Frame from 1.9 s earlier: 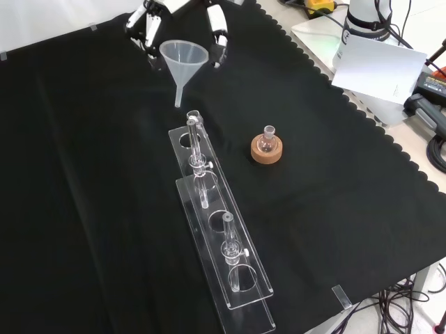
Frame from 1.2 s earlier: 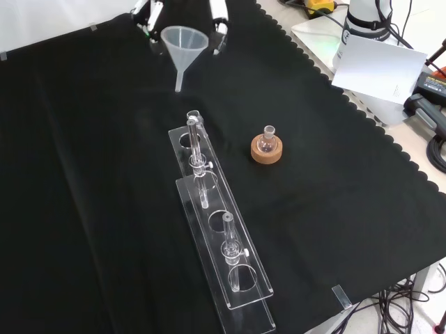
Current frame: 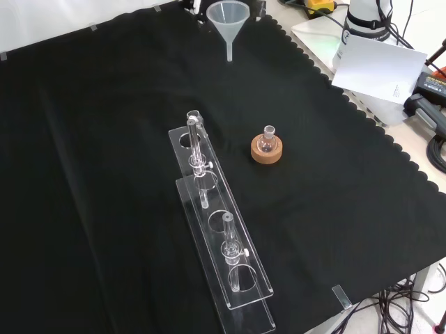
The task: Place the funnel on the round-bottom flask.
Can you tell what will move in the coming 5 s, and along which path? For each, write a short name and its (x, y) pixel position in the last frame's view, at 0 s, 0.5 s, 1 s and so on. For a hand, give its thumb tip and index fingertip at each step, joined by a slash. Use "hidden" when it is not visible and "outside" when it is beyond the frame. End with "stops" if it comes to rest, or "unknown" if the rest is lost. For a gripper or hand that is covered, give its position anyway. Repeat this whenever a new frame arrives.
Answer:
translucent plastic funnel: (229, 22) (254, 51) (272, 78) (276, 85) (276, 91) (273, 94) (270, 98) (271, 103) (271, 104) (271, 104) (268, 106)
white five-fingered robot hand: (256, 20)/(204, 29) (284, 51)/(231, 58) (302, 79)/(249, 87) (304, 89)/(253, 96) (303, 95)/(253, 102) (300, 99)/(251, 106) (297, 103)/(248, 110) (297, 108)/(249, 114) (298, 108)/(249, 115) (297, 108)/(248, 114) (294, 110)/(246, 116)

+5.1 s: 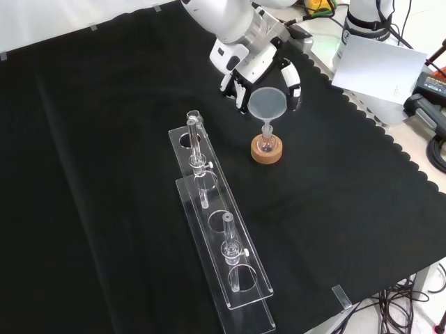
translucent plastic funnel: (267, 106) (272, 112) stops
white five-fingered robot hand: (293, 110)/(246, 116) (298, 115)/(251, 120) (299, 117)/(252, 121) (300, 119)/(252, 122) (299, 119)/(252, 122) (297, 119)/(250, 121) (298, 121)/(252, 123) (299, 121)/(252, 123) (299, 121)/(251, 124) (298, 121)/(246, 125) (296, 120)/(242, 125)

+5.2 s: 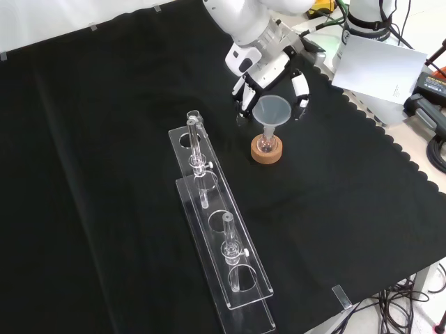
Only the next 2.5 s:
white five-fingered robot hand: (296, 119)/(240, 125) (297, 121)/(240, 127) (300, 119)/(236, 122) (304, 117)/(232, 118) (305, 110)/(227, 108) (299, 82)/(218, 73)

